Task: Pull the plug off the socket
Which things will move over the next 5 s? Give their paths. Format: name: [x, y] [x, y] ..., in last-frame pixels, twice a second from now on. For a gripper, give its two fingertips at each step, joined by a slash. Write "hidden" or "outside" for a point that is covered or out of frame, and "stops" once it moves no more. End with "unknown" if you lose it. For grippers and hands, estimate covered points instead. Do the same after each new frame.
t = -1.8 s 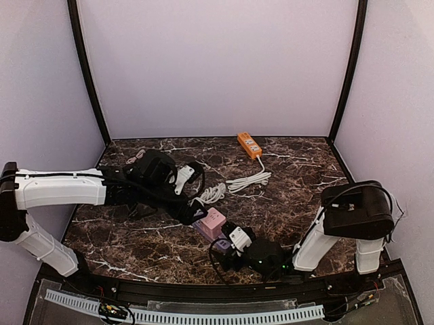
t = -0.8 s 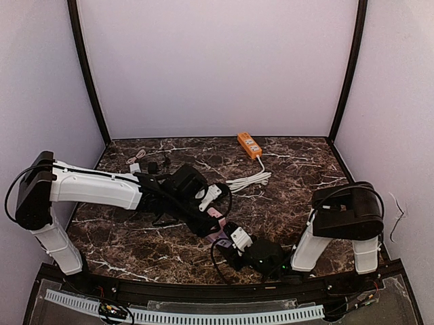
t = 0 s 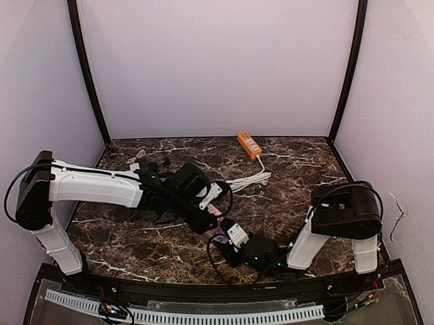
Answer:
pink cube plug: [212, 219] [211, 217] [209, 215] [207, 215] [207, 214] [213, 207] [207, 196] [158, 196] [135, 209] [134, 219] [136, 221]
robot's left gripper: [204, 212]/[215, 224] [205, 212]/[216, 222] [204, 211]/[215, 222] [202, 209]/[213, 218] [201, 209]/[213, 219] [206, 200]/[218, 209] [198, 192]/[211, 200] [146, 180]/[162, 185] [127, 202]/[142, 210] [132, 211]/[145, 221] [132, 212]/[146, 223]

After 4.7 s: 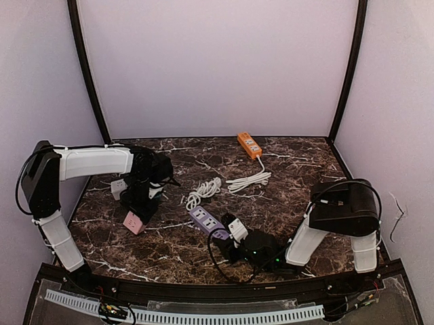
pink cube plug: [136, 221] [136, 221] [137, 221] [137, 221] [137, 221] [137, 221] [137, 221] [137, 221] [140, 219] [145, 216] [146, 215]
purple power strip: [209, 224] [209, 224] [212, 224] [226, 217] [234, 208] [230, 198] [222, 186] stops
robot's left gripper: [132, 214]/[146, 223] [131, 211]/[148, 224] [129, 199]/[151, 215] [130, 186]/[153, 199] [130, 192]/[154, 205] [133, 195]/[157, 206] [127, 206]/[152, 215] [125, 212]/[150, 218] [133, 222]/[159, 230] [142, 214]/[167, 221] [148, 174]/[173, 181]
robot's right gripper: [213, 239]/[223, 231] [213, 239]/[224, 231] [215, 238]/[226, 230] [227, 230]/[239, 225] [239, 221]/[251, 219] [218, 205]/[230, 202] [216, 191]/[231, 189] [210, 195]/[232, 189] [216, 192]/[238, 185] [222, 192]/[244, 184] [233, 175]/[256, 167]

